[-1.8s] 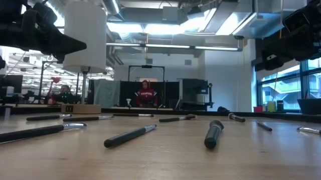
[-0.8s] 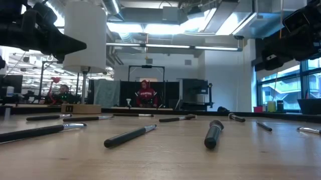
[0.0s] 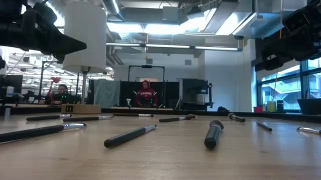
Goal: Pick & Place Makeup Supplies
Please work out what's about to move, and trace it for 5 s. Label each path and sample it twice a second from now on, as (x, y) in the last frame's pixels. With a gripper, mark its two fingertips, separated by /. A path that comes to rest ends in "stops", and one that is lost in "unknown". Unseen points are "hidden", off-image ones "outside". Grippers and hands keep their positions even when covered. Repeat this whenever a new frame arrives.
robot's right gripper: (268, 48)/(267, 49) (268, 48)/(267, 49) (268, 48)/(267, 49) (268, 48)/(267, 49) (268, 48)/(267, 49) (268, 48)/(267, 49) (260, 52)/(259, 53) (250, 49)/(249, 49) (245, 32)/(245, 33) (241, 75)/(241, 75) (242, 95)/(246, 95)

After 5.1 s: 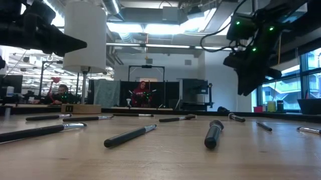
black makeup brush with rounded bristles: (237, 118) (240, 118) (243, 118) (226, 111) (186, 77) (161, 52) (144, 33) (143, 32) (144, 34) (144, 34) (127, 36)
robot's left gripper: (86, 44)/(86, 44) (87, 37)/(87, 36) (88, 39)/(88, 39) (88, 50)/(88, 50) (96, 51)/(96, 49) (112, 44)/(113, 40) (142, 41)/(144, 39) (142, 42)/(143, 38) (142, 40)/(144, 36) (144, 32)/(145, 29) (137, 43)/(137, 42)
robot's right gripper: (239, 96)/(245, 97) (235, 115)/(243, 116) (238, 126)/(244, 126) (222, 115)/(225, 116) (173, 68)/(174, 70) (155, 30)/(156, 32) (137, 21)/(138, 24) (137, 22)/(137, 25) (137, 25)/(138, 28) (137, 25)/(138, 27) (141, 16)/(142, 21)

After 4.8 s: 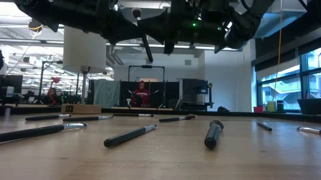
black makeup brush with rounded bristles: (143, 34) (103, 40) (31, 34) (6, 38) (9, 60) (20, 101) (25, 118) (25, 118) (24, 119) (25, 109) (22, 87)
robot's left gripper: (144, 33)/(144, 32) (106, 38)/(106, 36) (13, 29)/(12, 24) outside outside outside (4, 66)/(4, 60) (16, 97)/(17, 95) (16, 116)/(16, 116) (10, 124)/(9, 124) (28, 53)/(28, 53)
robot's right gripper: (137, 24)/(137, 28) (154, 19)/(156, 25) (157, 37)/(160, 43) (157, 37)/(160, 43) (158, 39)/(161, 45) (158, 38)/(160, 44) (157, 37)/(160, 43) (158, 39)/(161, 46) stops

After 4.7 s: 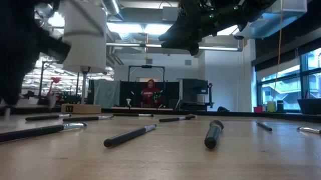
black makeup brush with rounded bristles: (26, 102) (19, 77) (11, 51) (7, 35) hidden hidden hidden hidden hidden hidden hidden
robot's left gripper: (14, 105)/(14, 105) (25, 39)/(25, 39) outside outside outside (17, 45)/(21, 45) (125, 58)/(131, 56) (152, 91)/(158, 90) (157, 89)/(163, 88) (153, 85)/(159, 86) (161, 85)/(168, 81)
robot's right gripper: (158, 41)/(161, 47) (159, 42)/(161, 48) (160, 45)/(163, 50) (160, 44)/(163, 50) (160, 44)/(163, 50) (160, 45)/(163, 50) (189, 55)/(193, 55) (200, 61)/(205, 61) (197, 86)/(203, 86) (180, 97)/(184, 97) (188, 95)/(193, 95)

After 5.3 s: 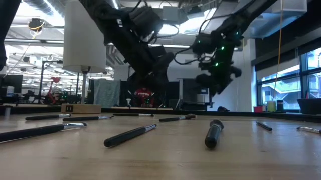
thick black makeup brush: (214, 134) (214, 134) (214, 134) (206, 123) (188, 95) (169, 66) (135, 46) (77, 36) (19, 26) (9, 36) (9, 36)
slim black makeup brush: (129, 136) (130, 136) (131, 136) (125, 135) (113, 133) (101, 131) (91, 129) (87, 129) (82, 128) stops
robot's left gripper: (163, 93)/(170, 91) (191, 78)/(201, 71) (210, 105)/(223, 101) (211, 109)/(226, 105) (201, 130)/(215, 129) (189, 117)/(193, 117) (124, 26)/(127, 25) (55, 11)/(56, 10) (14, 32)/(15, 31) outside outside
robot's right gripper: (212, 95)/(218, 92) (223, 71)/(230, 71) (234, 72)/(241, 77) (231, 69)/(238, 74) (228, 66)/(235, 72) (228, 65)/(234, 71) (227, 64)/(233, 70) (223, 61)/(229, 68) stops

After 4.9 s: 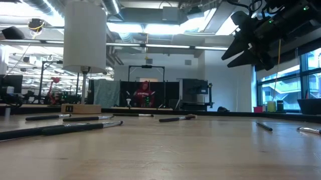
thick black makeup brush: (11, 34) (5, 42) hidden hidden hidden hidden hidden hidden hidden hidden hidden
robot's left gripper: outside outside outside outside outside outside outside (40, 35)/(49, 32) (153, 72)/(161, 69) (181, 106)/(189, 104) (173, 117)/(180, 118)
robot's right gripper: (222, 60)/(227, 67) (222, 60)/(227, 67) (222, 60)/(227, 67) (221, 59)/(226, 66) (221, 58)/(226, 65) (220, 58)/(226, 65) (220, 58)/(226, 64) (215, 48)/(219, 56) (215, 48)/(220, 56) (220, 56)/(225, 62) (220, 56)/(225, 62)

